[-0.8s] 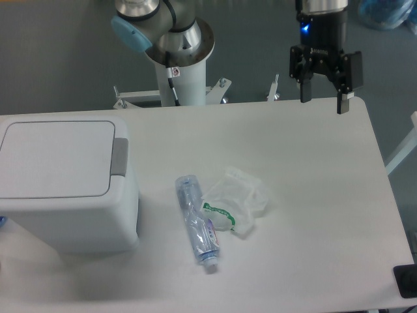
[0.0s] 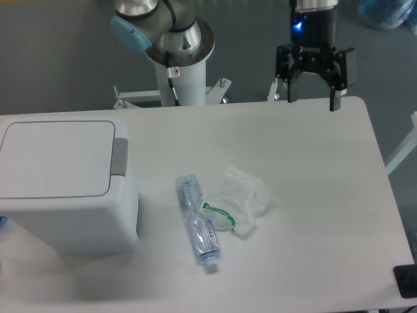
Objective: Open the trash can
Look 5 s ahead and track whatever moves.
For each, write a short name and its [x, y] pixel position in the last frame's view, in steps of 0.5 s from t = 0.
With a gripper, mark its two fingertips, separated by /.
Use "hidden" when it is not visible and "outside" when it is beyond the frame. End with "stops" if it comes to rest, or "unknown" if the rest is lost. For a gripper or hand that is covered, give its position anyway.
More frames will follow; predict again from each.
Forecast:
gripper: [332, 117]/[292, 110] [291, 129]/[251, 120] [233, 141]/[191, 130] [209, 158]/[160, 147] [191, 174]/[143, 162] [182, 180]/[135, 167] [175, 183]/[130, 169] [173, 185]/[128, 170] [171, 186]/[127, 170] stops

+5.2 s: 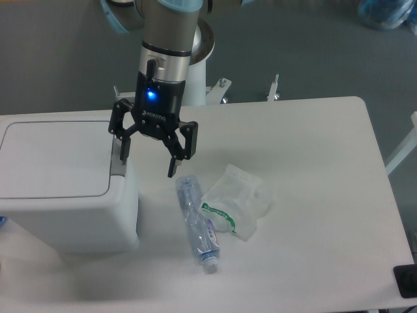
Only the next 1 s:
white trash can lid: [56, 158] [31, 146] [7, 140]

